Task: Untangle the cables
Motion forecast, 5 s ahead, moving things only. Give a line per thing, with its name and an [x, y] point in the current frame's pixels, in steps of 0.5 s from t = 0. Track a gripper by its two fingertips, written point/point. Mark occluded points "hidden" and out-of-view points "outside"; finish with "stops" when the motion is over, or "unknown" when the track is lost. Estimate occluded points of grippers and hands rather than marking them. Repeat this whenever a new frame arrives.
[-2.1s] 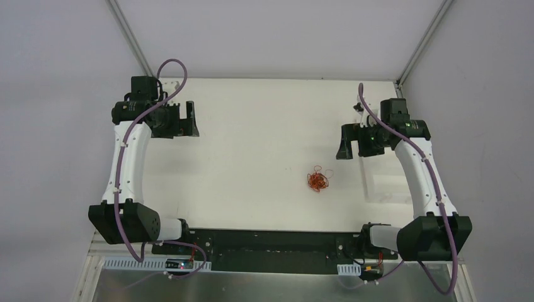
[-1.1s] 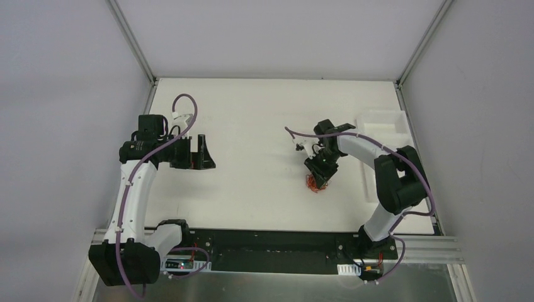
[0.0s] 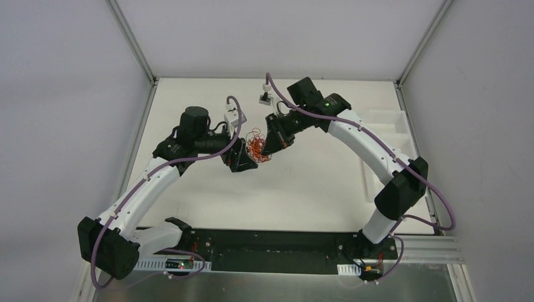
thin pink cable: [257, 146] [265, 130] [318, 124] [281, 143] [263, 145] [257, 138] [230, 129] [228, 120] [238, 127] [235, 122] [233, 114]
orange cable: [258, 148] [263, 134] [317, 126] [276, 149] [260, 154] [273, 157] [249, 164] [236, 158] [266, 176] [245, 164] [250, 168]
orange cable: [257, 148] [258, 136] [315, 127] [272, 146] [257, 151] [260, 146] [233, 143] [229, 134] [245, 144] [238, 136] [238, 132]
long dark brown cable: [259, 147] [273, 131] [322, 123] [286, 143] [268, 144] [266, 147] [242, 159] [233, 155] [259, 170] [242, 155] [248, 157]
dark knotted cable: [259, 147] [270, 130] [321, 124] [284, 143] [258, 141] [243, 132] [228, 122] [228, 114] [237, 120] [235, 115] [230, 106]
robot's left gripper: [249, 150]/[258, 164] [242, 141]/[242, 141] [184, 137]/[184, 137] [230, 132]/[241, 136] [264, 132]/[265, 132] [240, 117]/[240, 116] [208, 94]/[208, 94] [234, 89]/[234, 89] [244, 101]/[244, 101] stops
robot's right gripper: [263, 155]/[263, 155] [281, 141]/[281, 141] [333, 129]/[333, 129] [292, 152]/[292, 152] [274, 150]/[274, 150] [302, 158]/[302, 157] [316, 165]/[318, 163] [274, 150]/[286, 135] [265, 179]/[270, 173] [266, 174]/[278, 163] [240, 161]/[248, 148]

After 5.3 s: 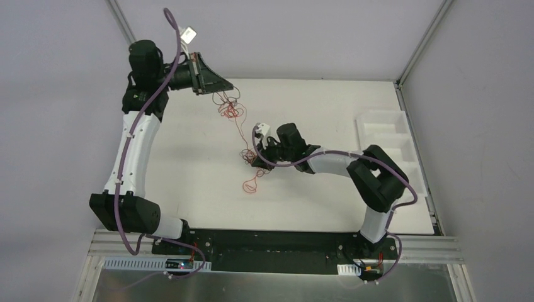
thin pink cable: [231, 109] [284, 158] [300, 166] [309, 169] [315, 170] [306, 145] [272, 143] [263, 134] [255, 127] [258, 128] [260, 122]
orange cable: [254, 171] [289, 183] [304, 184] [311, 184] [318, 184] [307, 159] [277, 160] [269, 148] [261, 138] [260, 141] [280, 131]
orange cable: [238, 129] [235, 106] [229, 104] [225, 106] [221, 111] [258, 138] [261, 140] [253, 136] [247, 134] [249, 141] [251, 138]
long dark brown cable: [252, 159] [288, 168] [302, 170] [310, 170] [316, 172] [307, 147] [278, 147] [271, 140] [268, 133] [263, 134] [264, 119]
dark knotted cable: [227, 100] [180, 49] [143, 35] [117, 31] [99, 24] [218, 122] [247, 137] [248, 135] stops
robot's left gripper: [232, 82]/[232, 82] [173, 21]/[173, 21] [131, 7]/[132, 7] [93, 3]/[94, 3] outside [184, 98]/[201, 92] [256, 135]/[263, 149] [267, 138]/[267, 139] [250, 113]/[250, 113] [259, 116]/[260, 116] [255, 106]/[255, 107]
robot's right gripper: [252, 163]/[252, 163] [289, 176]/[289, 176] [305, 177]/[305, 177] [312, 178]/[312, 178] [320, 180]/[320, 180] [307, 150]/[307, 150] [272, 149]/[272, 149] [278, 150]/[279, 148] [294, 143]/[294, 143] [266, 137]/[274, 130] [287, 124]/[287, 124]

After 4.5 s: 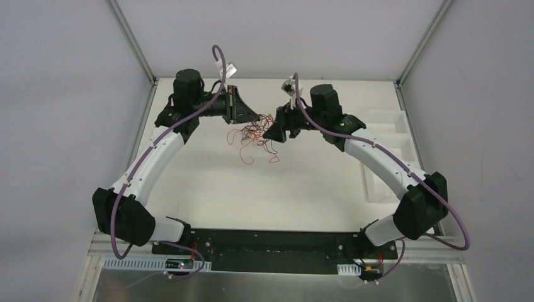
thin pink cable: [259, 128] [260, 121] [197, 91] [201, 190] [200, 193] [200, 193] [200, 193] [228, 173] [257, 152] [268, 149] [270, 153]
orange cable: [260, 141] [281, 130] [302, 138] [304, 143] [309, 142] [292, 131] [271, 146] stops
orange cable: [249, 141] [251, 138] [260, 140] [263, 142] [264, 142] [259, 141] [250, 139] stops
long dark brown cable: [263, 134] [264, 118] [235, 86] [224, 83] [213, 99] [231, 138] [230, 147] [228, 148] stops
robot's left gripper: [260, 116]/[260, 116] [253, 105]/[253, 105] [201, 43]/[201, 43] [157, 21]/[158, 21] [127, 54]/[128, 53] [177, 126]/[193, 124] [197, 173]/[211, 182] [214, 189]/[214, 189] [255, 142]/[255, 143] [266, 137]/[266, 137] [268, 138]/[268, 138]
robot's right gripper: [264, 135]/[273, 128] [288, 123]/[288, 123] [310, 142]/[310, 142] [313, 149]/[313, 149] [320, 152]/[320, 152] [295, 126]/[303, 125] [306, 143]/[319, 142] [306, 148]/[318, 148] [275, 155]/[285, 147] [262, 154]/[270, 141] [264, 143]/[264, 143]

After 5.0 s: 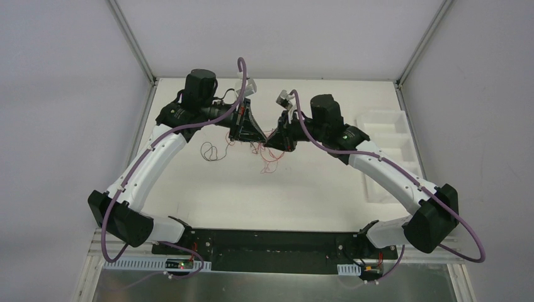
thin pink cable: [270, 154] [281, 144] [353, 122] [375, 113] [378, 119] [374, 127] [374, 127] hidden hidden hidden [374, 127]
orange cable: [270, 147] [270, 147] [270, 147] [270, 147] [270, 147] [270, 147] [270, 147] [270, 147] [270, 146] [276, 145] [298, 132]
orange cable: [249, 139] [249, 139] [249, 139] [249, 139] [249, 139] [249, 139] [249, 139] [250, 139] [254, 138] [258, 140] [231, 141]
long dark brown cable: [225, 148] [225, 148] [225, 148] [225, 148] [225, 148] [225, 148] [225, 148] [225, 148] [233, 147] [242, 149] [234, 153]
dark knotted cable: [249, 132] [249, 132] [249, 132] [249, 132] [249, 132] [249, 132] [249, 132] [249, 132] [251, 129] [254, 127] [224, 129]
robot's left gripper: [268, 139]/[268, 139] [264, 122]/[270, 137] [251, 117]/[263, 129] [244, 120]/[261, 129] [233, 122]/[251, 127] [218, 132]/[235, 130] [228, 143]/[236, 142] [231, 140]/[240, 139] [248, 133]/[256, 131] [252, 136]/[252, 136] [204, 140]/[204, 139]
robot's right gripper: [263, 144]/[264, 143] [276, 137]/[276, 137] [353, 113]/[353, 113] [390, 99]/[390, 99] [390, 114]/[399, 115] [365, 114]/[380, 114] [292, 138]/[301, 137] [276, 139]/[282, 138] [278, 142]/[278, 142] [285, 139]/[285, 139] [330, 118]/[330, 118]

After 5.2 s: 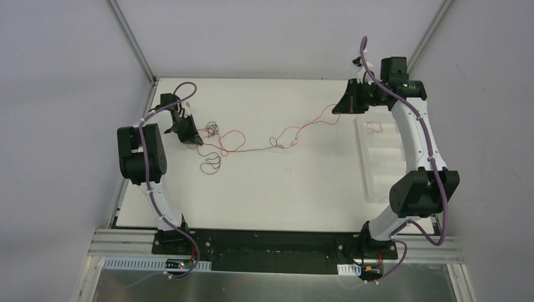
orange cable: [307, 127] [337, 102] [385, 87] [423, 95] [390, 127] [392, 145] [389, 149] [386, 153] stops
orange cable: [219, 141] [217, 141] [216, 141] [217, 143] [217, 146] [218, 148] [220, 147] [222, 145] [235, 150] [246, 155] [246, 155]
long dark brown cable: [229, 154] [234, 146] [228, 149] [206, 163] [206, 164] [208, 164] [208, 164] [209, 164] [227, 166] [244, 171] [244, 171]
dark knotted cable: [211, 129] [209, 131] [208, 133] [208, 133] [208, 137] [209, 147] [210, 143] [210, 140] [223, 148] [235, 151] [234, 151]
robot's left gripper: [202, 143]/[202, 143] [198, 147]/[198, 147] [198, 148]/[198, 147] [203, 149]/[203, 148] [208, 140]/[219, 137] [211, 139]/[227, 138] [207, 140]/[224, 139] [204, 154]/[211, 153] [234, 157]/[243, 158] [215, 152]/[224, 149] [203, 158]/[212, 152]
robot's right gripper: [334, 111]/[334, 111] [375, 81]/[375, 81] [417, 73]/[417, 73] [446, 70]/[446, 70] [414, 115]/[414, 115] [409, 133]/[409, 133] [394, 134]/[410, 140] [354, 130]/[367, 133] [324, 139]/[332, 139] [270, 143]/[276, 141] [241, 161]/[246, 158]

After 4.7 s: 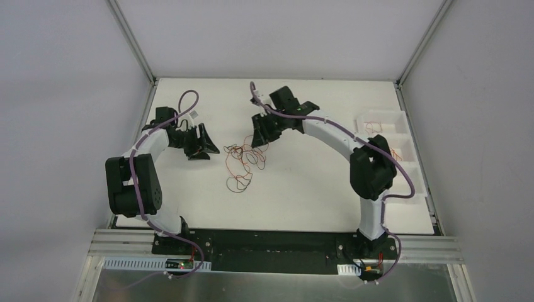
long dark brown cable: [244, 171] [244, 171] [244, 171] [256, 169] [279, 164] [280, 171] [277, 176] [277, 176] [292, 169] [318, 153] [346, 137]
dark knotted cable: [234, 151] [234, 151] [234, 151] [234, 151] [234, 151] [234, 151] [234, 151] [234, 151] [227, 152] [217, 152] [210, 152]
robot's left gripper: [209, 156]/[218, 151] [202, 159]/[212, 152] [199, 159]/[209, 152] [198, 158]/[208, 151] [200, 156]/[210, 150] [223, 141]/[234, 140] [239, 139]/[251, 135] [252, 149]/[259, 145] [252, 152]/[254, 151] [227, 150]/[228, 150] [222, 152]/[222, 151]
robot's right gripper: [253, 146]/[258, 144] [238, 178]/[244, 170] [242, 196]/[246, 184] [259, 199]/[259, 199] [288, 157]/[288, 157] [305, 135]/[305, 135] [293, 174]/[306, 163] [284, 180]/[293, 169] [296, 181]/[296, 181] [346, 132]/[346, 132] [398, 105]/[398, 105]

